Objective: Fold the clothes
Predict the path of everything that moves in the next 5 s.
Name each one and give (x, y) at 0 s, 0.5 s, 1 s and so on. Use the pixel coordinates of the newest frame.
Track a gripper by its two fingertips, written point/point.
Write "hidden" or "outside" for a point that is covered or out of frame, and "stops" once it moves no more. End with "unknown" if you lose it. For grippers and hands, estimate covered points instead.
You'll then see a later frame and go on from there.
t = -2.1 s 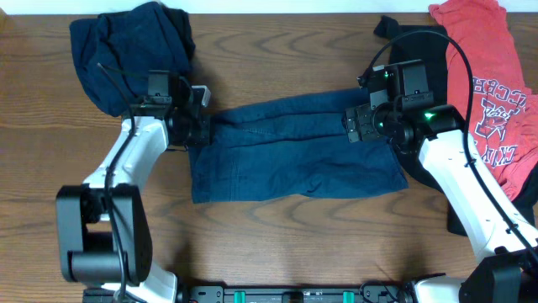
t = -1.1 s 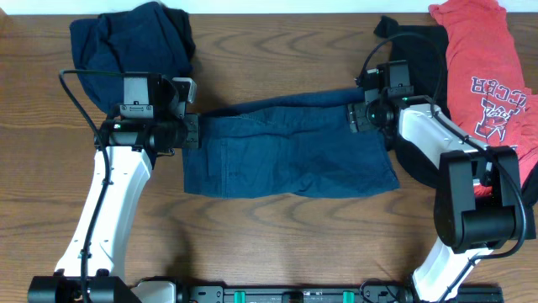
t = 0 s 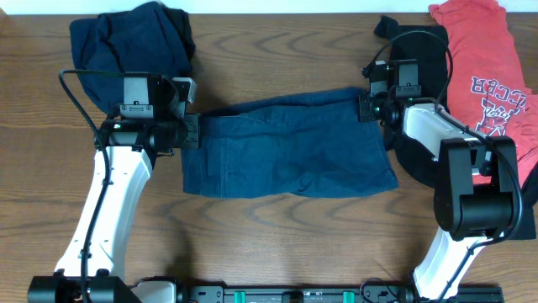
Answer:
navy blue shorts: (291, 147) (294, 135) (289, 130) (284, 129) stops
robot's left gripper: (197, 127)/(198, 127) (189, 124)/(190, 124) (184, 113)/(185, 114) (170, 117)/(198, 114) (159, 139)/(200, 134) (161, 158)/(199, 149) (175, 150)/(200, 146) (196, 159)/(203, 157) (192, 150)/(199, 149) (177, 162)/(198, 156) (183, 162)/(202, 156)
robot's right gripper: (359, 102)/(360, 101) (373, 74)/(373, 74) (361, 64)/(361, 64) (334, 73)/(359, 66) (344, 64)/(382, 56) (350, 107)/(362, 103) (351, 115)/(351, 115) (351, 110)/(351, 110) (352, 116)/(352, 116) stops

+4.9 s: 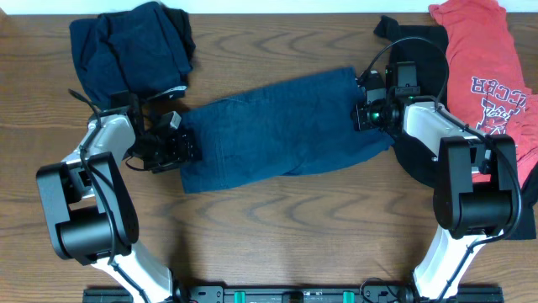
navy blue shorts: (283, 130) (271, 127) (253, 124) (244, 122) (245, 121) (252, 114) (277, 103) (286, 100) stops
robot's left gripper: (182, 164)/(201, 158) (199, 157)/(199, 157) (170, 135)/(170, 135) (164, 135)/(165, 135) (167, 134)/(168, 133) (183, 115)/(184, 115) (260, 93)/(261, 93) (287, 82)/(302, 82) (281, 96)/(315, 98) (220, 93)/(261, 93) (212, 101)/(253, 101)
robot's right gripper: (352, 114)/(352, 114) (352, 114)/(352, 114) (347, 122)/(347, 122) (333, 104)/(333, 104) (313, 112)/(313, 112) (313, 115)/(313, 115) (312, 116)/(312, 116) (312, 116)/(312, 116) (324, 112)/(324, 112) (312, 110)/(325, 109) (308, 123)/(322, 122)

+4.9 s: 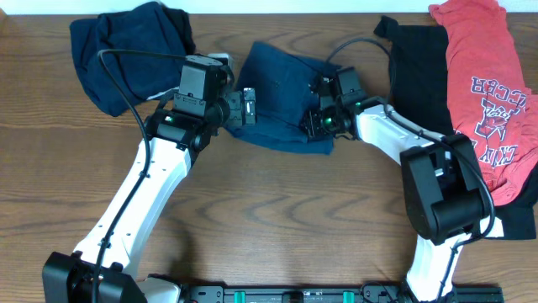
navy blue shorts: (284, 99) (288, 100) (293, 100) (282, 97) (264, 92) (251, 89) (251, 89) (251, 89) (250, 89) (245, 86) (241, 84)
robot's left gripper: (213, 99)/(253, 99) (210, 103)/(251, 103) (237, 108)/(276, 113) (252, 121)/(284, 135) (205, 106)/(237, 123) (235, 75)/(270, 97) (263, 89)/(294, 111) (270, 101)/(298, 122) (269, 104)/(297, 125) (272, 106)/(277, 109) (264, 105)/(264, 106)
robot's right gripper: (303, 124)/(317, 122) (312, 122)/(330, 122) (364, 68)/(390, 72) (373, 78)/(399, 83) (373, 78)/(400, 83) (373, 77)/(400, 82) (373, 77)/(400, 82) (373, 75)/(399, 80) stops

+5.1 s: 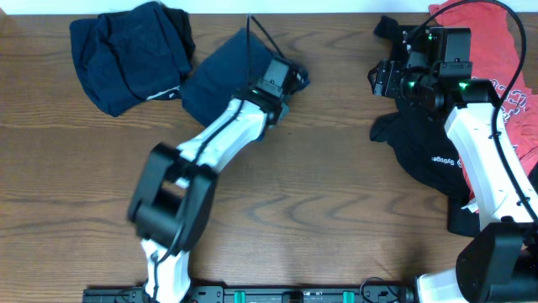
navy blue shorts: (240, 83) (245, 77) (220, 53) (183, 40) (153, 44) (135, 48) (138, 51) (136, 52) (133, 52) stops
robot's left gripper: (261, 94)/(261, 95) (235, 46)/(235, 46) (199, 9)/(199, 9) outside outside outside (102, 2)/(104, 3) (91, 6)/(103, 10) outside (83, 23)/(130, 22) (118, 43)/(158, 47)
robot's right gripper: (370, 74)/(396, 79) (369, 75)/(395, 79) (368, 76)/(394, 80) (368, 75)/(394, 80) (366, 73)/(392, 77) (365, 70)/(391, 74) (365, 70)/(390, 74) (361, 79)/(385, 83) stops

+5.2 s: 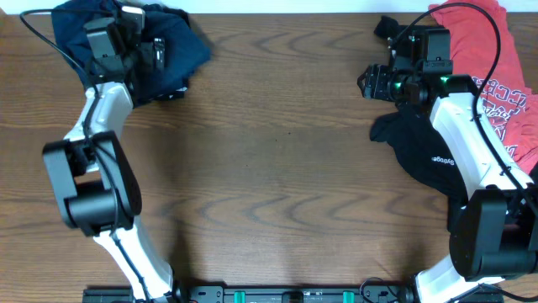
robot's left gripper: (118, 35)/(158, 40) (103, 0)/(145, 4) outside (46, 10)/(88, 1) (68, 44)/(105, 35) (60, 12)/(102, 4) (106, 20)/(146, 18) (116, 36)/(152, 33) (80, 9)/(127, 2) (72, 17)/(125, 8) (72, 17)/(125, 8)
robot's right gripper: (359, 80)/(383, 84) (359, 85)/(382, 89) (354, 87)/(378, 91) (354, 87)/(378, 90) (353, 87)/(378, 90) (351, 86)/(375, 89) (351, 87)/(376, 89) (346, 84)/(380, 87) (362, 67)/(404, 64) (406, 96)/(464, 88) (423, 137)/(487, 125)

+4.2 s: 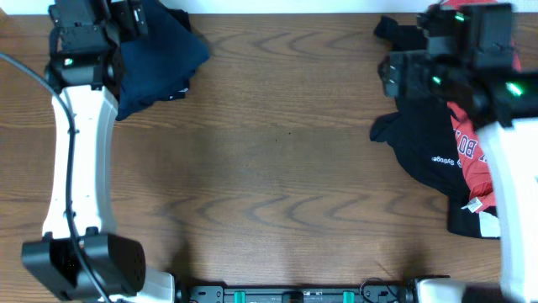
robot's left gripper: (73, 13)/(125, 5) (72, 17)/(125, 8) (72, 17)/(125, 8) (72, 17)/(125, 8) (72, 17)/(125, 8) (72, 17)/(125, 8) (72, 17)/(125, 8) (72, 17)/(124, 8) (34, 64)/(98, 46) (95, 148)/(147, 136) (137, 166)/(181, 161)
robot's right gripper: (382, 71)/(431, 66) (416, 109)/(478, 98) (424, 131)/(487, 120) (394, 154)/(446, 144) (378, 171)/(423, 162) stops

